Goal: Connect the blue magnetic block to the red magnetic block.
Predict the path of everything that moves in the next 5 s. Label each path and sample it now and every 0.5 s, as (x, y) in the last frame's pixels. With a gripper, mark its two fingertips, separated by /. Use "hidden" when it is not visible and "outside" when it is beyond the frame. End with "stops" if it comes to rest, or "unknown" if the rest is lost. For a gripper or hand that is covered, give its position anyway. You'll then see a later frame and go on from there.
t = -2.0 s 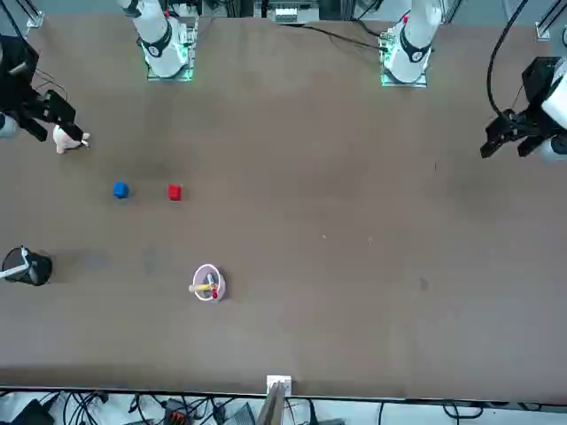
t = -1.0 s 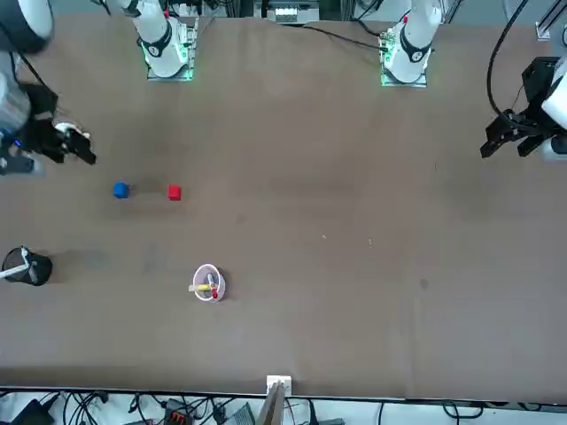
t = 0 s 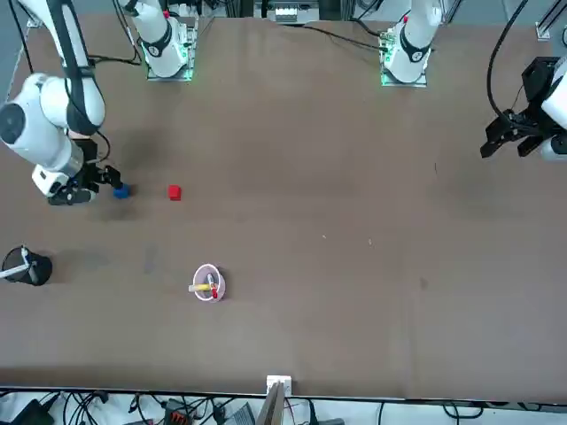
blue magnetic block: (120, 190) (120, 190) (120, 190) (120, 190) (128, 197) (137, 205) (141, 209) stops
left gripper: (97, 191)/(121, 188) (107, 196)/(129, 193) (111, 194)/(130, 192) (112, 192)/(128, 191) (121, 198)/(137, 197) (130, 206)/(147, 205) (132, 210)/(151, 209) (128, 210)/(150, 208) (135, 204)/(159, 201) (151, 196)/(177, 195) (162, 192)/(187, 190)

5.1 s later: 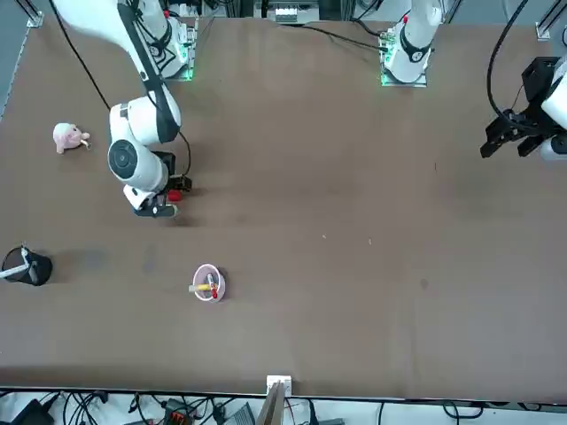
red magnetic block: (175, 192) (175, 192) (175, 192) (175, 192) (175, 195) (166, 200) (155, 202) (152, 207) stops
left gripper: (165, 191)/(190, 189) (165, 192)/(190, 191) (166, 193)/(188, 192) (168, 193)/(186, 192) (167, 195)/(183, 196) (161, 194)/(173, 205) (154, 194)/(159, 213) (153, 199)/(155, 217) stops

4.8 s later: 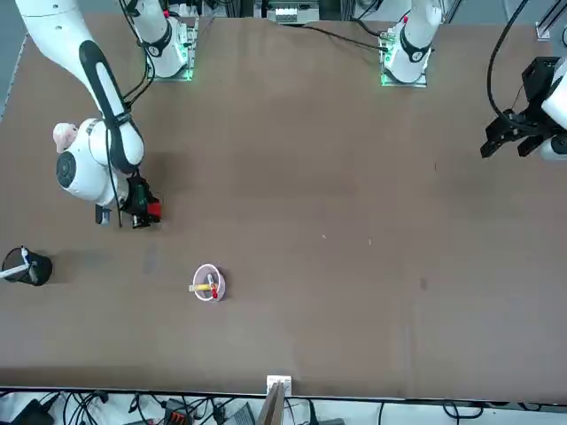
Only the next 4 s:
left gripper: (157, 202)/(157, 220) (155, 201)/(154, 219) (155, 201)/(154, 219) (144, 197)/(148, 222) (126, 193)/(135, 218) (101, 191)/(109, 210) (66, 189)/(85, 198) (46, 176)/(79, 177) (49, 164)/(84, 163)

